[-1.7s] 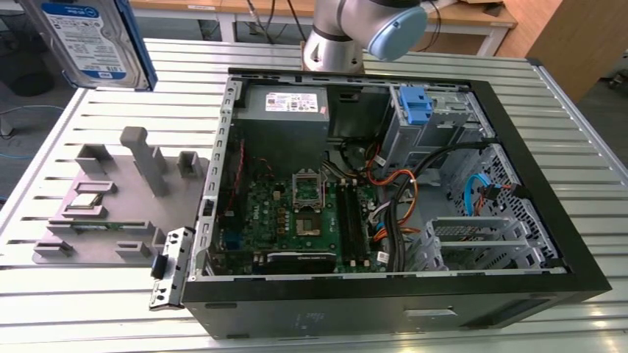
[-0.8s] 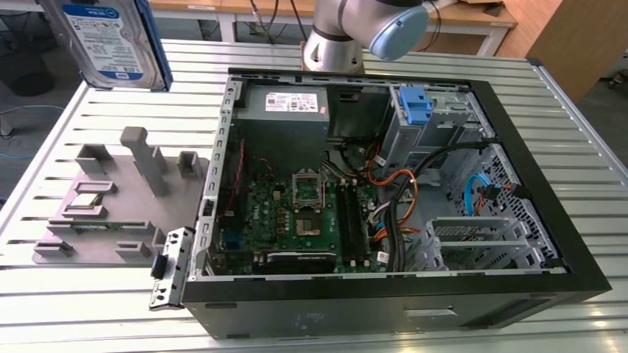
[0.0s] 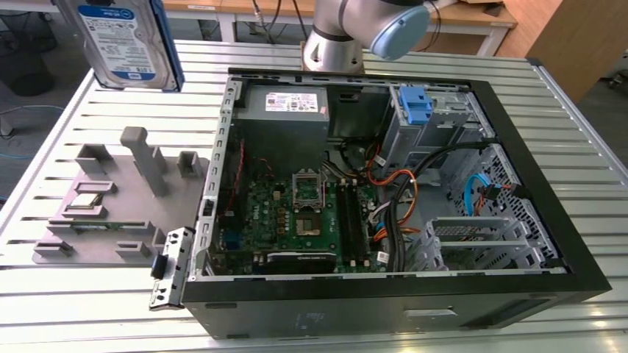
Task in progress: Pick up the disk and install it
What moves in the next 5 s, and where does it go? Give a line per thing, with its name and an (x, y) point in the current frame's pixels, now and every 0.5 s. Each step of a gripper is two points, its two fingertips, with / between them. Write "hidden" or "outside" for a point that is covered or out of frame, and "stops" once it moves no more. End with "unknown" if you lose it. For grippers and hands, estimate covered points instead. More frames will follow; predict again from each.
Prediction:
hard disk in blue caddy: (121, 38) (128, 39) (135, 39) (142, 39) (151, 39) (161, 40) (171, 40) (181, 40) (191, 40) (201, 41) (211, 41)
gripper: (107, 2)/(99, 14) (114, 2)/(107, 14) (122, 2)/(114, 15) (130, 2)/(123, 15) (140, 3)/(133, 15) (150, 3)/(144, 15) (161, 3)/(155, 15) (172, 3)/(167, 15) (183, 3)/(178, 16) (193, 4)/(189, 16) (203, 4)/(199, 16)

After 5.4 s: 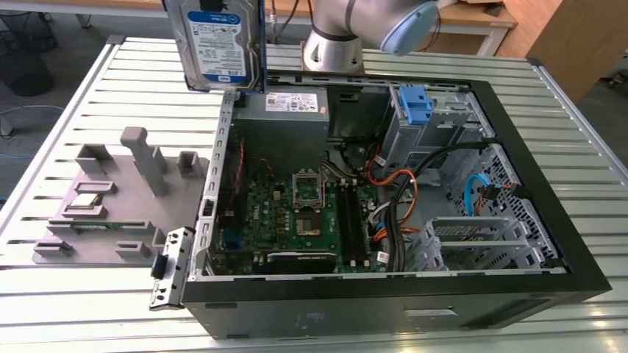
hard disk in blue caddy: (219, 41) (229, 41) (239, 42) (248, 42) (257, 42) (266, 42) (275, 43) (285, 43) (294, 43) (303, 44) (312, 44)
gripper: (212, 4)/(208, 16) (222, 4)/(218, 16) (232, 4)/(229, 16) (242, 4)/(240, 17) (252, 5)/(250, 17) (262, 5)/(260, 17) (271, 5)/(270, 17) (281, 5)/(280, 17) (291, 5)/(291, 17) (301, 5)/(301, 17) (311, 6)/(311, 17)

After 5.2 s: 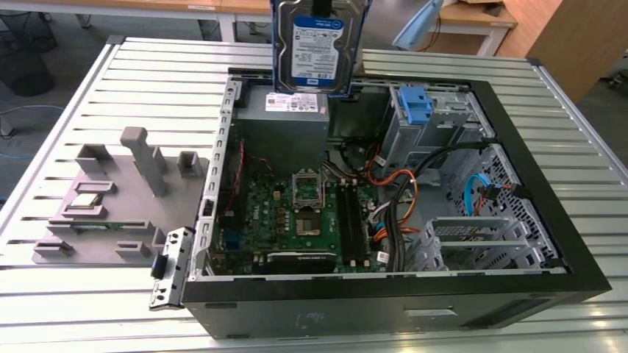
hard disk in blue caddy: (316, 44) (325, 45) (334, 45) (343, 45) (346, 45) (348, 46) (350, 47) (350, 50) (351, 53) (352, 57) (353, 61)
gripper: (314, 6)/(315, 18) (324, 6)/(325, 18) (334, 6)/(335, 18) (343, 6)/(344, 18) (350, 6)/(352, 18) (351, 6)/(352, 18) (351, 7)/(353, 19) (351, 9)/(353, 21) (352, 12)/(354, 24) (353, 16)/(355, 29) (354, 20)/(356, 33)

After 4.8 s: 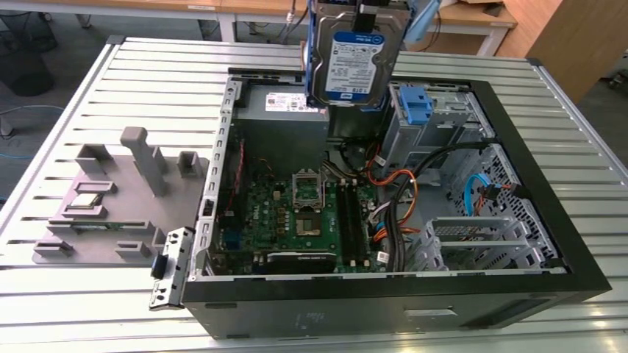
hard disk in blue caddy: (352, 59) (354, 64) (355, 69) (356, 74) (356, 78) (357, 82) (358, 87) (359, 89) (360, 89) stops
gripper: (354, 19)/(356, 31) (355, 23)/(357, 37) (356, 28)/(358, 42) (358, 33)/(360, 47) (359, 38)/(361, 52) (360, 43)/(362, 57) (361, 46)/(363, 61) (361, 48)/(364, 63) (362, 48)/(364, 63) (366, 48)/(368, 63) (369, 48)/(371, 64)

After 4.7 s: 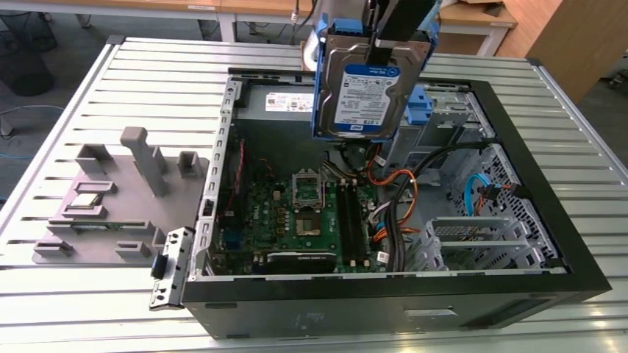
hard disk in blue caddy: (364, 90) (365, 90) (365, 91) (366, 94) (366, 97) (367, 99) (368, 104) (369, 108) (370, 112) (371, 115) (371, 117)
gripper: (368, 48)/(370, 64) (369, 48)/(371, 63) (369, 48)/(372, 63) (369, 50)/(372, 65) (370, 53)/(373, 69) (371, 57)/(374, 73) (373, 62)/(376, 78) (374, 66)/(377, 83) (375, 69)/(378, 86) (375, 72)/(379, 89) (376, 75)/(379, 92)

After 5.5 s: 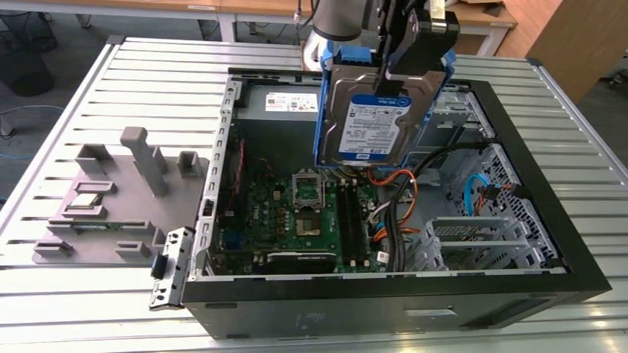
hard disk in blue caddy: (372, 119) (372, 119) (372, 120) (375, 120) (383, 120) (388, 121) (391, 122) (392, 126) (393, 130) (395, 136) (396, 141)
gripper: (376, 76)/(380, 94) (377, 77)/(380, 95) (377, 77)/(380, 95) (380, 77)/(383, 95) (388, 77)/(392, 95) (396, 77)/(400, 95) (397, 78)/(401, 96) (398, 81)/(403, 100) (400, 86)/(404, 104) (402, 91)/(406, 110) (403, 96)/(408, 116)

